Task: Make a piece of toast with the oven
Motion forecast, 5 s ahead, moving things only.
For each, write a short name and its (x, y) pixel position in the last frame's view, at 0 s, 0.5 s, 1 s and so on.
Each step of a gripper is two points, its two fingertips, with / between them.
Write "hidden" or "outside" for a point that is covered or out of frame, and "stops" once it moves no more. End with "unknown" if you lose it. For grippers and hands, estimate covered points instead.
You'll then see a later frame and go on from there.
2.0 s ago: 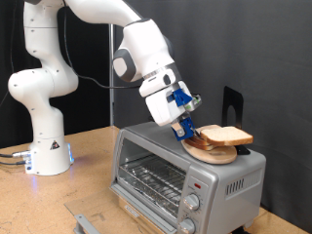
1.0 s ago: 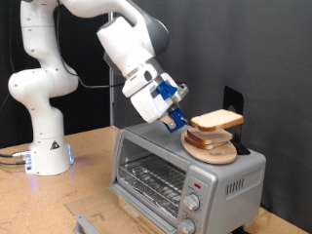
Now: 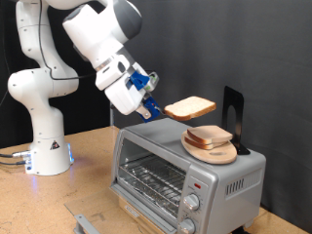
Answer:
slice of bread: (190, 108) (166, 118) (150, 123) (126, 132) (110, 143) (108, 153) (113, 165) (124, 168) (135, 169) (145, 167) (154, 164)
spatula with blue grip block: (156, 110) (133, 118) (117, 124) (93, 132) (77, 141) (76, 148) (81, 159) (93, 162) (104, 164) (114, 162) (124, 160)
gripper: (150, 115)/(153, 109) (118, 126)/(122, 120) (111, 128)/(114, 123) (83, 138)/(87, 131) (68, 146)/(73, 139) (66, 154)/(71, 147) (72, 167)/(76, 160) (85, 169)/(88, 163) (98, 168)/(100, 162) (111, 164)/(113, 159) (119, 164)/(120, 160)

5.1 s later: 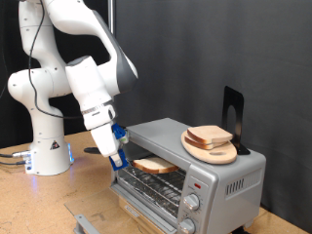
slice of bread: (156, 164) (157, 162) (153, 168) (145, 181) (142, 181) (141, 182) (140, 182) (148, 178) (157, 175) (160, 176) (163, 177)
spatula with blue grip block: (126, 160) (127, 159) (122, 164) (113, 175) (110, 178) (109, 178) (109, 177) (115, 168) (117, 161) (108, 158) (100, 155)
gripper: (120, 164)/(121, 160) (123, 162)/(123, 159) (120, 164)/(119, 162) (108, 180)/(108, 177) (103, 182)/(103, 180) (101, 183)/(101, 180) (103, 181)/(102, 178) (110, 171)/(109, 168) (116, 164)/(115, 161) (109, 164)/(107, 161) (95, 162)/(95, 158)

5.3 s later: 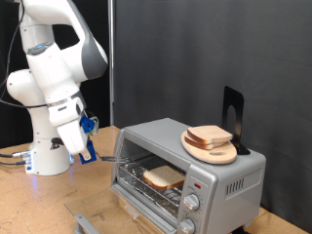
spatula with blue grip block: (95, 153) (82, 147) (69, 141) (74, 126) (88, 106) (99, 96) (117, 78) (135, 70) (143, 72) (150, 81) (152, 98)
gripper: (89, 157)/(89, 151) (79, 156)/(81, 151) (56, 143)/(60, 137) (64, 134)/(67, 128) (84, 107)/(85, 102) (91, 103)/(92, 98) (113, 82)/(112, 79) (131, 73)/(129, 70) (141, 71)/(139, 69) (146, 84)/(144, 81) (148, 102)/(147, 98)

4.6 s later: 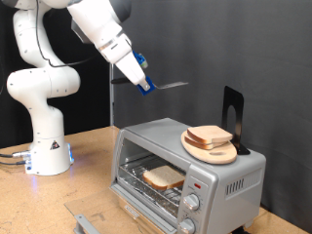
spatula with blue grip block: (151, 85) (153, 102) (154, 114) (154, 117) (153, 121) stops
gripper: (147, 87)/(145, 85) (149, 105)/(147, 101) (150, 117)/(148, 113) (151, 123)/(150, 119) (154, 127)/(151, 119) (155, 121)/(151, 113) (150, 108)/(146, 100) (141, 107)/(136, 94) (124, 113)/(121, 97) (114, 104)/(112, 83) (94, 119)/(97, 96)

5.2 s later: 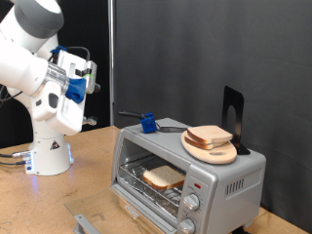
gripper: (95, 118)/(98, 95) (86, 123)/(93, 97) (70, 142)/(78, 114) (65, 150)/(74, 122) (59, 156)/(68, 129) (54, 184)/(64, 157) (53, 201)/(63, 176) (61, 212)/(72, 186) (64, 211)/(74, 185) (66, 216)/(76, 191) (72, 218)/(83, 194)

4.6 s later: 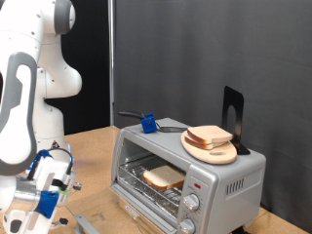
glass oven door with handle: (115, 220) (115, 220) (115, 220) (115, 215) (117, 206) (122, 195) (132, 186) (144, 181) (149, 178) stops
gripper: (67, 217)/(77, 192) (74, 218)/(84, 194) (77, 214)/(86, 190) (78, 205)/(85, 181) (82, 187)/(88, 162) (87, 168)/(91, 143) (100, 151)/(103, 127) (115, 144)/(118, 120) (122, 141)/(124, 117) (114, 142)/(118, 118) (96, 145)/(101, 120)

